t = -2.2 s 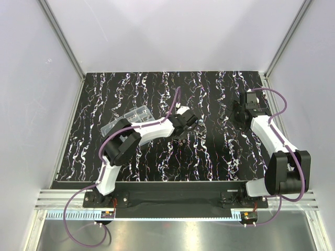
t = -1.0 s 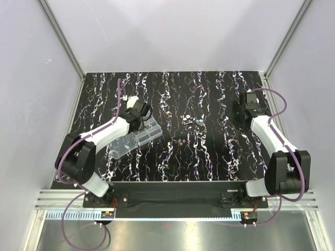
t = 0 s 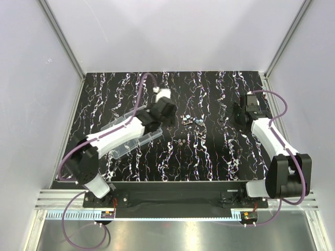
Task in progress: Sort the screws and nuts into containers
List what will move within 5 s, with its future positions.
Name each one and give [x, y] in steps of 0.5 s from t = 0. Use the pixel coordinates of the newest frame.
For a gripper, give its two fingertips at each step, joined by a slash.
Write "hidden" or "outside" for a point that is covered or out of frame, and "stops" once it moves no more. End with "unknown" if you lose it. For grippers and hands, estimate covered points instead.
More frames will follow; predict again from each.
small metal nut: [184, 141] [184, 141] [187, 148] [189, 153] stops
robot's left gripper: [161, 120]/[172, 120] [174, 137]/[184, 139] [173, 138]/[182, 138] [175, 139]/[180, 139] [177, 138]/[178, 139] [168, 140]/[176, 141] [170, 143]/[178, 144] [170, 146]/[176, 147] [173, 146]/[175, 146] [164, 132]/[166, 132] [133, 123]/[135, 123]

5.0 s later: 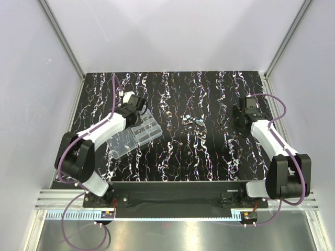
small metal nut: [189, 153] [189, 153] [189, 153] [189, 153] [189, 153] hidden hidden hidden hidden hidden [139, 131]
robot's left gripper: [133, 123]/[135, 123] [136, 127]/[138, 127] [135, 128]/[144, 127] [178, 130]/[190, 133] [186, 146]/[197, 151] [186, 150]/[193, 153] [188, 151]/[190, 152] [186, 150]/[188, 151] [159, 126]/[160, 126] [143, 122]/[149, 122] [154, 104]/[164, 104]
robot's right gripper: [221, 124]/[236, 133] [221, 123]/[235, 132] [221, 124]/[236, 133] [226, 124]/[242, 133] [228, 128]/[243, 137] [228, 127]/[244, 137] [228, 128]/[244, 137] [228, 128]/[244, 137] [227, 128]/[243, 137] [226, 128]/[241, 138] [223, 127]/[238, 137]

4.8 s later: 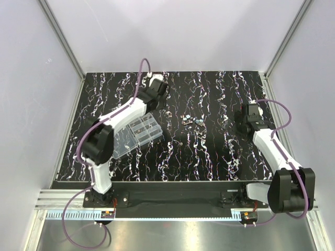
robot's left gripper: [151, 105]/[161, 105] [152, 108]/[161, 108] [154, 108]/[162, 108] [156, 108]/[159, 108] [157, 107]/[159, 107] [157, 107]/[158, 107] [153, 111]/[155, 111] [141, 128]/[143, 128] [137, 128]/[139, 128] [135, 126]/[144, 126] [172, 124]/[181, 126]

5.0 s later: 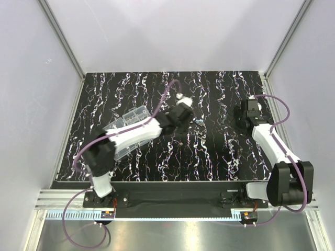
robot's left gripper: [175, 125]/[184, 128] [179, 137]/[187, 140] [178, 141]/[186, 143] [179, 142]/[184, 144] [181, 143]/[183, 143] [178, 141]/[180, 141] [144, 126]/[146, 126] [134, 125]/[136, 125] [134, 128]/[138, 128] [139, 119]/[153, 118] [164, 117]/[181, 120]
robot's right gripper: [223, 123]/[237, 132] [224, 125]/[239, 134] [224, 125]/[239, 134] [224, 125]/[239, 134] [224, 126]/[239, 135] [224, 126]/[239, 135] [224, 126]/[239, 135] [223, 126]/[238, 135] [223, 126]/[238, 135] [223, 123]/[238, 132] [209, 124]/[225, 129]

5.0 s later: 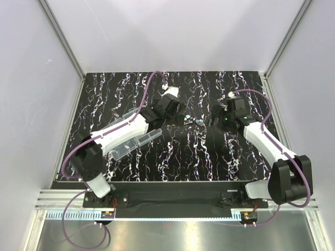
silver screw: [201, 138] [201, 138] [201, 138] hidden hidden hidden hidden hidden hidden hidden [143, 119]
robot's left gripper: [164, 116]/[181, 120] [139, 118]/[157, 116] [136, 121]/[154, 120] [135, 121]/[153, 120] [131, 124]/[148, 121] [116, 126]/[132, 117] [113, 127]/[129, 118] [113, 127]/[129, 118] [114, 127]/[130, 118] stops
robot's right gripper: [207, 125]/[223, 129] [200, 133]/[212, 132] [198, 138]/[206, 135] [201, 138]/[204, 137] [193, 138]/[193, 138] [153, 108]/[153, 108] [146, 114]/[146, 114] [143, 115]/[148, 115] [160, 112]/[168, 111] [207, 133]/[214, 136] [201, 127]/[208, 129]

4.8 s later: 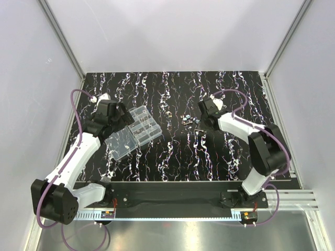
robot's right gripper: [201, 128]/[208, 130] [200, 127]/[205, 127] [196, 127]/[201, 127] [197, 130]/[203, 131] [194, 130]/[203, 134] [192, 132]/[200, 129] [191, 135]/[197, 131] [192, 137]/[199, 133] [195, 138]/[198, 136] [192, 136]/[192, 136] [146, 103]/[146, 103]

